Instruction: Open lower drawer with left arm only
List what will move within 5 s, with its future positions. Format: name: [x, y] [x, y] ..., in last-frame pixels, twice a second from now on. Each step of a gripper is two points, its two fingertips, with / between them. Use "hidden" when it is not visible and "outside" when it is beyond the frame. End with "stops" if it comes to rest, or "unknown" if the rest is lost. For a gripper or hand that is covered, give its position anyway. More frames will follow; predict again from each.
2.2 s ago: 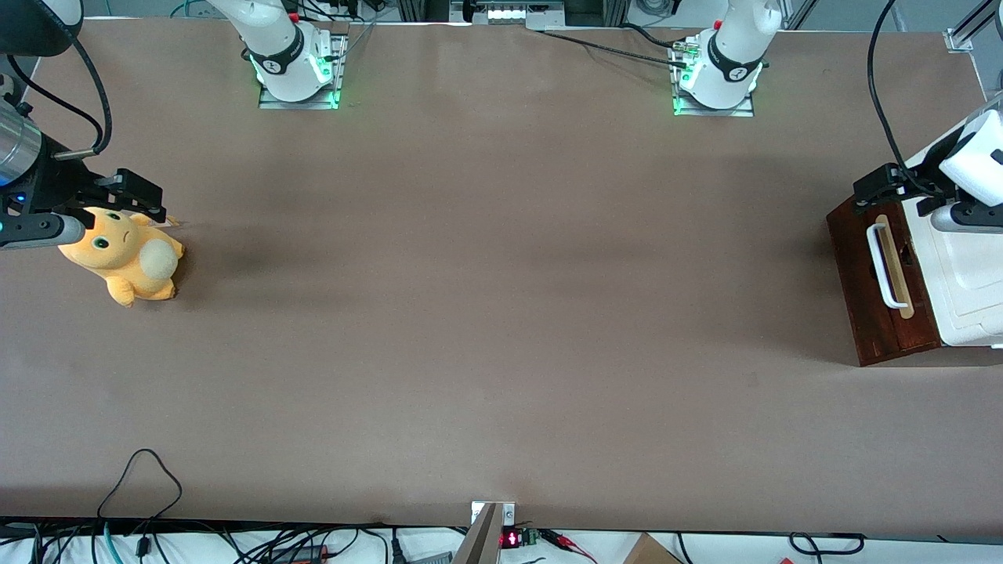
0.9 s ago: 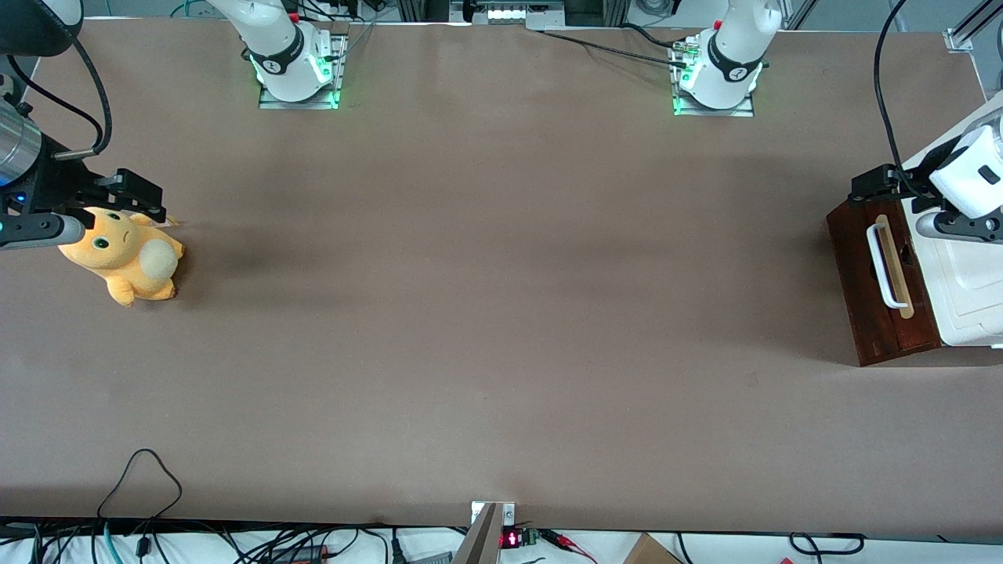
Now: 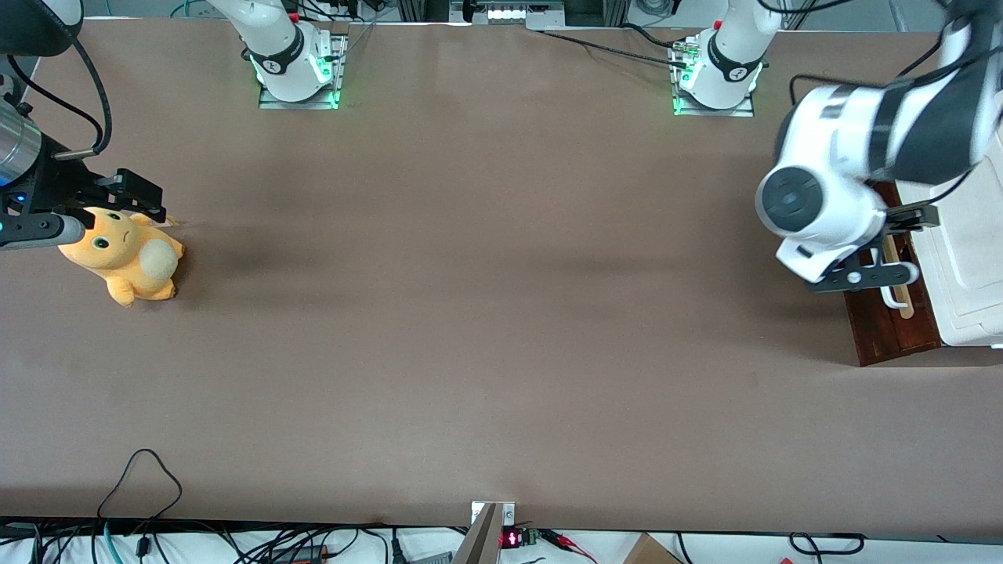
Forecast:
gripper: [851, 236]/[918, 225] [841, 251]/[887, 235] [859, 266]/[898, 254] [851, 258]/[886, 248] [857, 254]/[884, 244] [875, 259]/[897, 251] [880, 265]/[897, 258] [886, 266]/[904, 258] stops

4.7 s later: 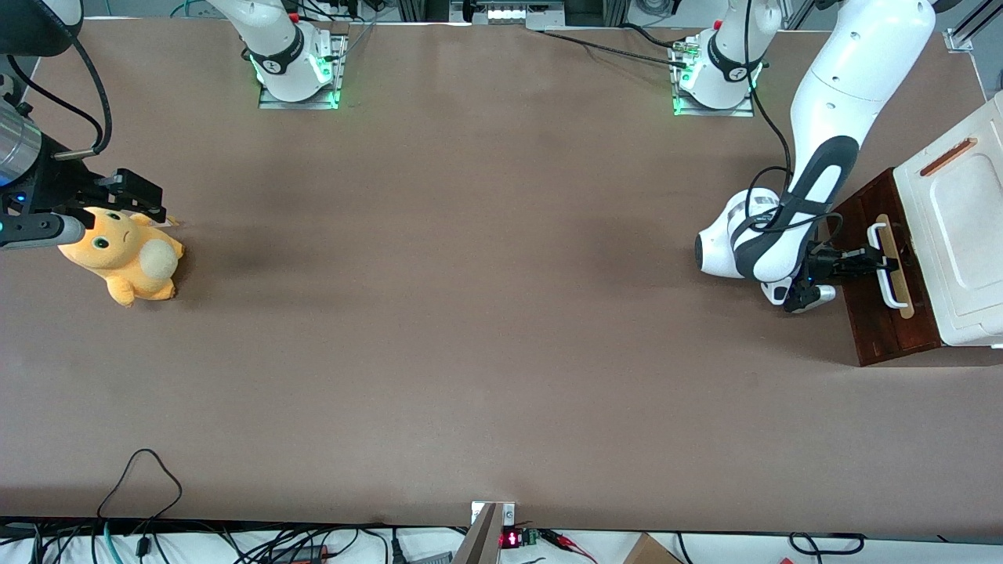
dark wooden drawer with white handle: [940, 263] [932, 264] [919, 265] [898, 267] [886, 268] stops
gripper: [894, 267]/[900, 265] [889, 269]/[896, 266] [871, 271]/[877, 268] [847, 273]/[853, 270] [835, 274]/[841, 272] [822, 278]/[834, 272] [790, 282]/[823, 266] [766, 282]/[816, 270] [802, 258]/[867, 251] [840, 238]/[904, 236] [828, 227]/[891, 230]

